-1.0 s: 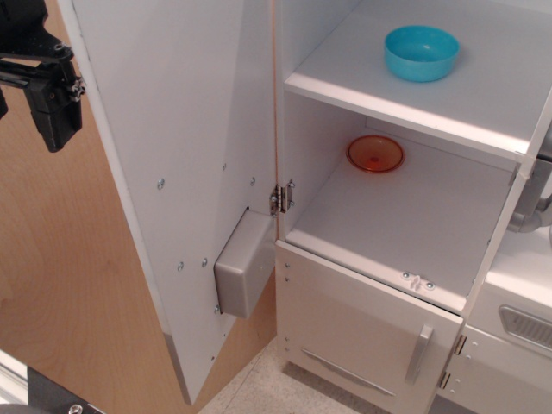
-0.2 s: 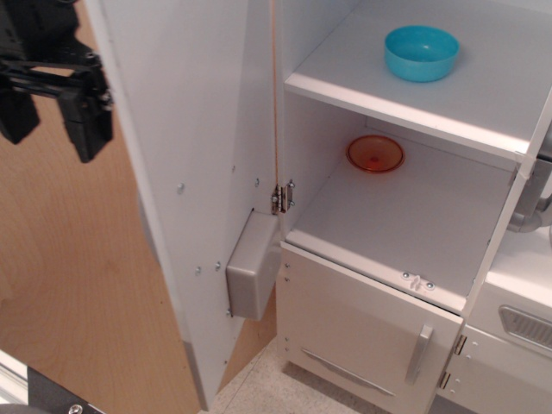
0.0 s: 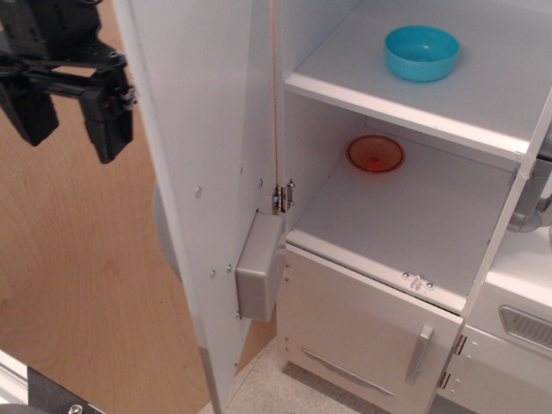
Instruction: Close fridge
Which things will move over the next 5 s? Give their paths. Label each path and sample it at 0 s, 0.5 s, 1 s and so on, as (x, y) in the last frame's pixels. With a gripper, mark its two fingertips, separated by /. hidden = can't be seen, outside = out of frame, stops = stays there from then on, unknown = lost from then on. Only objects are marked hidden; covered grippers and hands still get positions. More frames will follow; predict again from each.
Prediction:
white fridge door: (212, 164) (242, 169) (304, 174) (340, 173) (379, 164) (396, 154) (404, 147) (404, 143) stops
black robot gripper: (34, 145)/(105, 163) (94, 127)/(169, 141) (175, 118)/(248, 133) (226, 117)/(299, 130) (265, 105)/(336, 115) (290, 93)/(360, 101) (305, 75)/(376, 81) (317, 62)/(388, 66) (322, 58)/(392, 59) (321, 61)/(392, 63) (297, 92)/(370, 98)

